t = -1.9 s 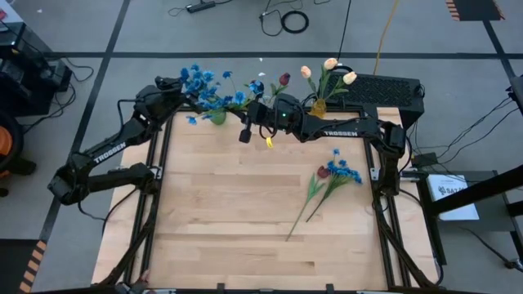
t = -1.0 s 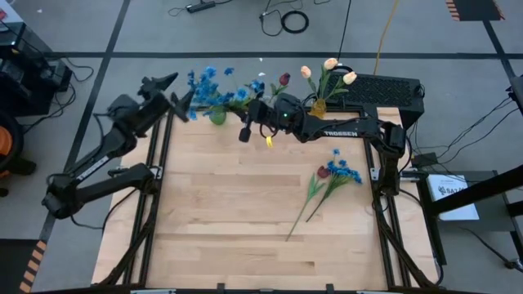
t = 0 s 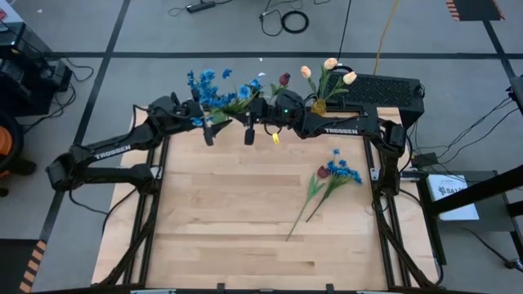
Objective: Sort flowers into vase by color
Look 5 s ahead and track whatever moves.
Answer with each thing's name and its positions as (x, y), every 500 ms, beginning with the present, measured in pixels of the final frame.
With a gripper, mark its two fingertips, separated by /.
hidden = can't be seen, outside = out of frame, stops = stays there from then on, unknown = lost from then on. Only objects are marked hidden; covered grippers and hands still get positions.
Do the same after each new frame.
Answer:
blue flower bunch: (224, 96) (224, 96) (223, 96) (222, 96) (216, 93) (203, 88) (196, 84) (194, 81) (191, 78) (190, 76) (189, 75)
robot's left gripper: (226, 100)/(232, 120) (227, 103)/(231, 116) (231, 110)/(232, 117) (231, 112)/(231, 113) (227, 111)/(228, 112) (211, 106)/(212, 107) (206, 100)/(207, 101) (204, 96)/(205, 97) (203, 92)/(204, 93) (203, 88)/(203, 89) (202, 88)/(203, 88)
robot's right gripper: (224, 110)/(225, 109) (224, 111)/(225, 110) (224, 111)/(225, 109) (224, 111)/(225, 109) (224, 114)/(226, 104) (231, 113)/(236, 95) (212, 143)/(216, 127) (209, 134)/(216, 121) (209, 124)/(217, 113) (213, 116)/(222, 106) (213, 114)/(223, 105)

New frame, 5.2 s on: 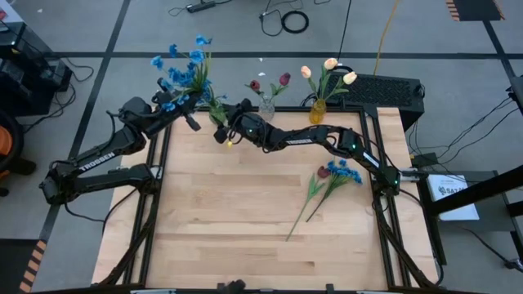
blue flower bunch: (189, 74) (186, 69) (183, 64) (189, 70) (209, 92) (206, 91) (204, 88) stops
robot's left gripper: (202, 87)/(203, 88) (202, 88)/(203, 89) (206, 87)/(206, 88) (202, 82)/(202, 83) (211, 113)/(211, 113) (210, 107)/(211, 108) (210, 96)/(210, 97) (211, 93)/(212, 93) stops
robot's right gripper: (213, 114)/(222, 104) (212, 111)/(221, 101) (208, 124)/(216, 112) (218, 131)/(223, 118) (233, 123)/(237, 108) (253, 129)/(255, 114) (246, 139)/(246, 124) (244, 141)/(244, 126) stops

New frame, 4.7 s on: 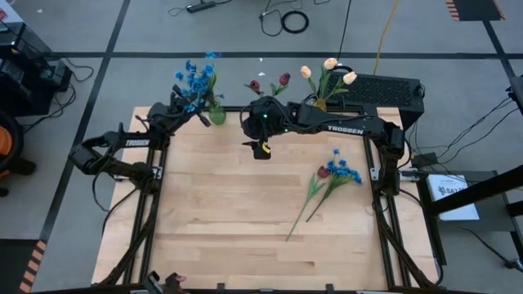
robot's left gripper: (211, 91)/(211, 92) (214, 95)/(215, 95) (215, 97)/(215, 98) (212, 95)/(215, 99) (211, 94)/(217, 101) (201, 90)/(209, 99) (194, 85)/(207, 98) (192, 86)/(208, 101) (188, 89)/(204, 103) (187, 97)/(204, 109) (187, 88)/(206, 102)

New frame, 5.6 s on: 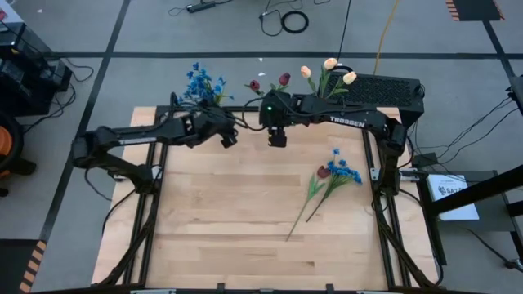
robot's left gripper: (226, 108)/(234, 121) (228, 99)/(234, 107) (215, 98)/(221, 104) (209, 97)/(215, 103) (195, 95)/(202, 101) (186, 102)/(195, 107) (205, 100)/(214, 106) (219, 123)/(223, 132) (221, 141)/(224, 150) (223, 158)/(225, 168) (223, 164)/(226, 173)
robot's right gripper: (268, 131)/(270, 116) (267, 135)/(268, 120) (266, 136)/(267, 121) (266, 137)/(267, 122) (266, 138)/(267, 123) (257, 146)/(256, 130) (264, 150)/(261, 135) (291, 160)/(292, 145) (309, 178)/(313, 163) (303, 208)/(313, 196) (293, 201)/(306, 197)

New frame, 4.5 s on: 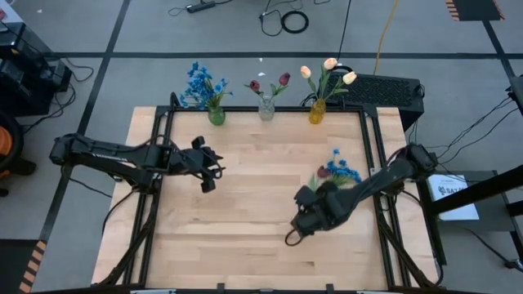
dark red tulip: (311, 194) (311, 194) (311, 194) (309, 194) (302, 194) (291, 196) (270, 180) (272, 140) (279, 123) (279, 114) (279, 105)
robot's left gripper: (223, 158)/(225, 168) (223, 164)/(226, 173) (228, 159)/(231, 169) (230, 158)/(232, 168) (230, 158)/(232, 168) (229, 158)/(232, 168) (224, 158)/(226, 169) (220, 149)/(223, 160) (239, 154)/(242, 166) (239, 146)/(243, 157) (235, 133)/(240, 143)
robot's right gripper: (303, 208)/(313, 196) (293, 201)/(306, 197) (300, 203)/(313, 201) (303, 200)/(311, 199) (303, 201)/(305, 199) (298, 200)/(298, 200) (279, 185)/(279, 185) (282, 146)/(282, 146) (290, 131)/(290, 131) (294, 129)/(294, 129) (284, 100)/(284, 100)

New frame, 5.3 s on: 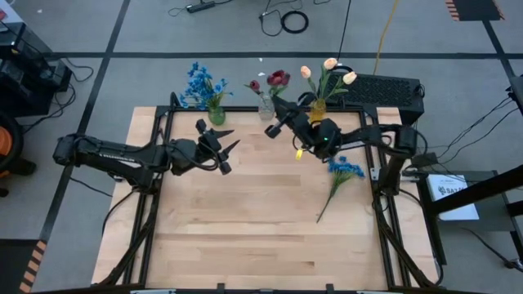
dark red tulip: (279, 100) (270, 96) (268, 89) (270, 83) (268, 82) (266, 80) stops
robot's right gripper: (273, 95)/(273, 95) (262, 94)/(262, 94) (266, 88)/(266, 88) (271, 82)/(271, 82) (268, 85)/(268, 85) (265, 78)/(265, 78) (264, 78)/(264, 78) (263, 78)/(263, 78) (263, 79)/(264, 79) (261, 83)/(267, 80) (261, 89)/(270, 84)

